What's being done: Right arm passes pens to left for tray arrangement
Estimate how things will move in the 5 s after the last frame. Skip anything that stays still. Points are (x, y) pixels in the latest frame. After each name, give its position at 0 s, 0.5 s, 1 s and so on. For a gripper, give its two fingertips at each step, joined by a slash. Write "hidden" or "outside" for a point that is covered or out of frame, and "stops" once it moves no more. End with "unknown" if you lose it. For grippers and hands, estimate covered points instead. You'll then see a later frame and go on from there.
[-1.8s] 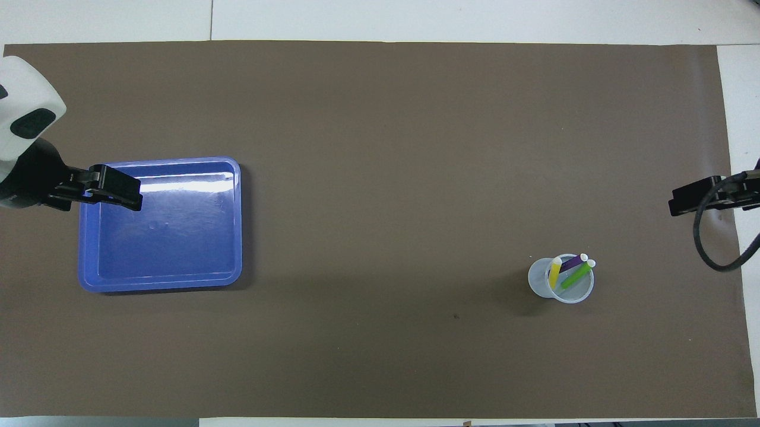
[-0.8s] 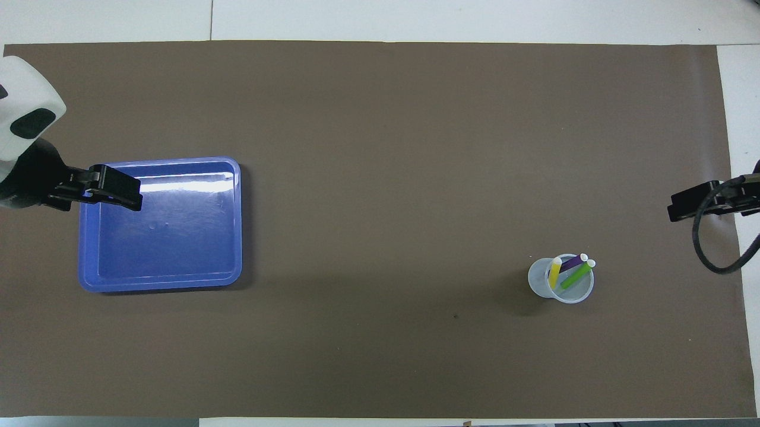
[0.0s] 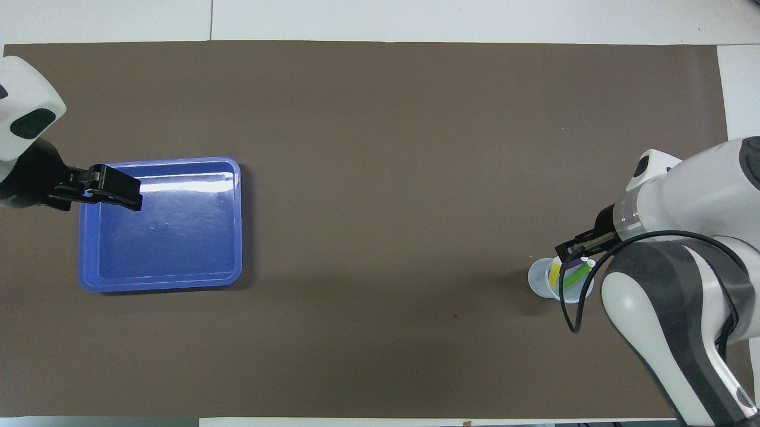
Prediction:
yellow pen: (555, 274) (555, 274) (555, 274) (555, 274) (555, 274) (555, 275) (556, 275) (557, 274) (581, 246) (492, 228) (386, 211)
robot's left gripper: (134, 202)/(68, 203) (134, 202)/(68, 203) (134, 203)/(68, 203) (135, 204)/(68, 205) (135, 204)/(68, 205) (135, 203)/(68, 206) (156, 188)/(100, 220) (171, 191)/(123, 236) (183, 180)/(147, 236) (198, 156)/(185, 224) (237, 160)/(236, 223)
robot's right gripper: (589, 240)/(560, 252) (572, 251)/(553, 260) (559, 255)/(541, 264) (559, 251)/(541, 260) (568, 249)/(549, 258) (566, 253)/(549, 261) (564, 256)/(551, 263) (562, 258)/(555, 261) (598, 217)/(589, 221) (505, 203)/(495, 202) (410, 192)/(402, 186)

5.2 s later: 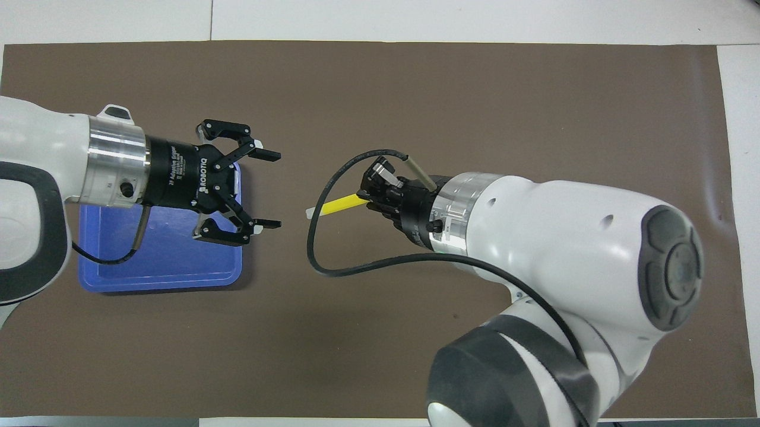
yellow pen: (340, 205) (324, 222) (322, 225) (322, 225) (322, 225) (323, 225) (323, 225) (323, 226) (322, 227) (309, 210) (235, 214)
robot's left gripper: (272, 158)/(271, 220) (304, 171)/(303, 233) (308, 182)/(314, 240) (311, 188)/(317, 243) (315, 195)/(320, 240) (320, 206)/(323, 243) (326, 218)/(328, 249) (324, 223)/(325, 234) (324, 222)/(325, 233) (309, 207)/(310, 218) (241, 200)/(237, 209)
robot's right gripper: (373, 198)/(365, 190) (354, 218)/(346, 210) (350, 221)/(342, 213) (350, 220)/(342, 213) (350, 220)/(343, 213) (351, 220)/(344, 212) (352, 219)/(344, 212) (351, 221)/(344, 214) (358, 226)/(341, 209) (447, 238)/(394, 223) (561, 215)/(522, 242)

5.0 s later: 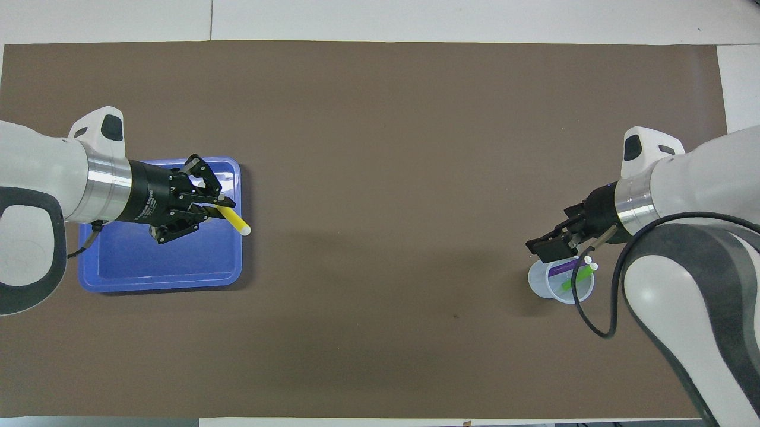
yellow pen: (229, 215) (192, 216) (186, 213) (194, 218) (199, 220) stops
purple pen: (565, 268) (565, 268) (565, 268) (565, 268) (565, 268) (565, 269) (564, 265) (563, 252) (500, 233) (394, 200) (354, 200)
green pen: (575, 280) (575, 280) (575, 280) (575, 280) (575, 280) (575, 281) (568, 277) (552, 270) stops
robot's left gripper: (233, 201)/(229, 210) (178, 209)/(170, 211) (195, 212)/(187, 213) (201, 218)/(193, 219) (212, 215)/(178, 219) (210, 210)/(167, 215) (196, 194)/(149, 205) (200, 169)/(161, 210) (216, 157)/(195, 219) (251, 143)/(247, 209) (307, 171)/(304, 236)
robot's right gripper: (565, 214)/(528, 244) (584, 221)/(568, 254) (578, 243)/(568, 261) (584, 248)/(573, 265) (584, 255)/(574, 268) (582, 261)/(578, 267) (586, 255)/(581, 260) (594, 243)/(586, 247) (483, 220)/(474, 217) (408, 201)/(399, 195) (372, 209)/(364, 202)

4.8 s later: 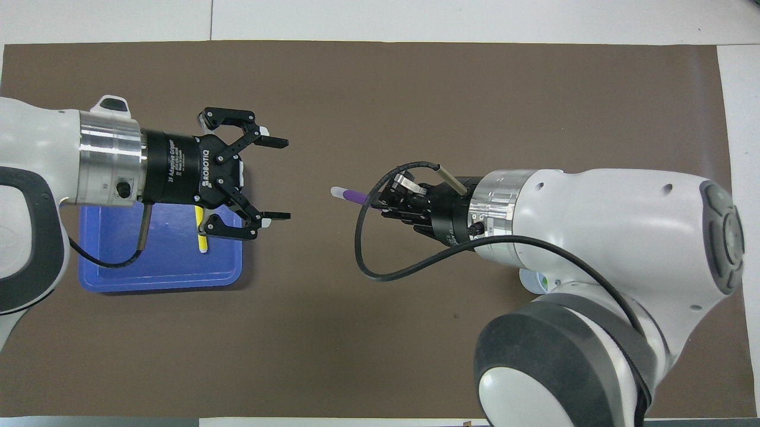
purple pen: (361, 198) (343, 204) (340, 205) (342, 204) (343, 203) (342, 204) (337, 198) (273, 205) (202, 221) (165, 224) (166, 221)
robot's left gripper: (291, 149)/(292, 216) (320, 176)/(322, 240) (324, 166)/(333, 229) (337, 174)/(345, 229) (343, 185)/(348, 217) (346, 194)/(347, 207) (339, 188)/(341, 200) (299, 186)/(298, 196) (189, 208)/(183, 215) (167, 220)/(158, 222) (171, 218)/(163, 219)
robot's right gripper: (381, 207)/(373, 201) (363, 215)/(355, 208) (363, 215)/(355, 208) (366, 213)/(358, 207) (367, 212)/(359, 206) (370, 208)/(362, 202) (396, 236)/(361, 213) (504, 251)/(449, 233) (603, 221)/(552, 225) (578, 214)/(537, 223) (575, 233)/(548, 240)

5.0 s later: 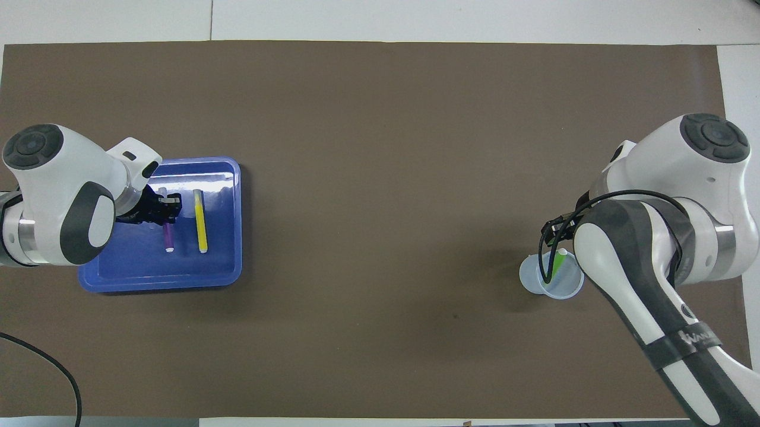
green pen: (553, 268) (553, 268) (554, 268) (555, 268) (562, 265) (578, 241) (476, 221) (390, 211) (338, 206) (326, 207) (325, 209)
robot's left gripper: (171, 217)/(163, 219) (172, 218)/(164, 219) (180, 213)/(141, 220) (181, 212)/(138, 220) (182, 203)/(140, 214) (204, 169)/(161, 200) (239, 136)/(219, 197) (288, 129)/(292, 193) (330, 156)/(343, 222) (331, 173)/(342, 239) (323, 178)/(336, 237)
robot's right gripper: (575, 234)/(548, 241) (577, 245)/(555, 250) (573, 250)/(555, 254) (568, 252)/(560, 253) (574, 249)/(566, 251) (604, 216)/(594, 218) (510, 199)/(500, 197) (414, 195)/(404, 189) (362, 203)/(353, 195) stops

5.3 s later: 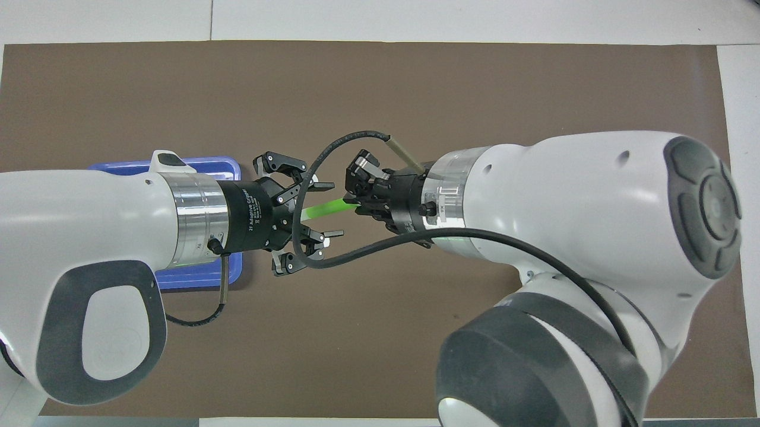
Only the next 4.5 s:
green pen: (325, 209) (327, 209) (327, 210) (329, 208) (303, 198) (194, 206) (141, 224) (124, 223) (127, 224) (133, 225)
robot's left gripper: (328, 186)/(337, 229) (331, 192)/(337, 227) (331, 202)/(333, 213) (330, 201)/(332, 212) (307, 186)/(308, 197) (199, 196)/(195, 205) (131, 224)/(123, 228) (130, 222)/(123, 224) (132, 223)/(121, 225) (135, 211)/(93, 217)
robot's right gripper: (359, 204)/(350, 196) (360, 203)/(351, 195) (359, 204)/(350, 196) (373, 207)/(349, 185) (481, 207)/(432, 168) (630, 203)/(570, 190) (722, 202)/(650, 208) (741, 207)/(671, 214) (734, 211)/(668, 216) (734, 212)/(668, 215)

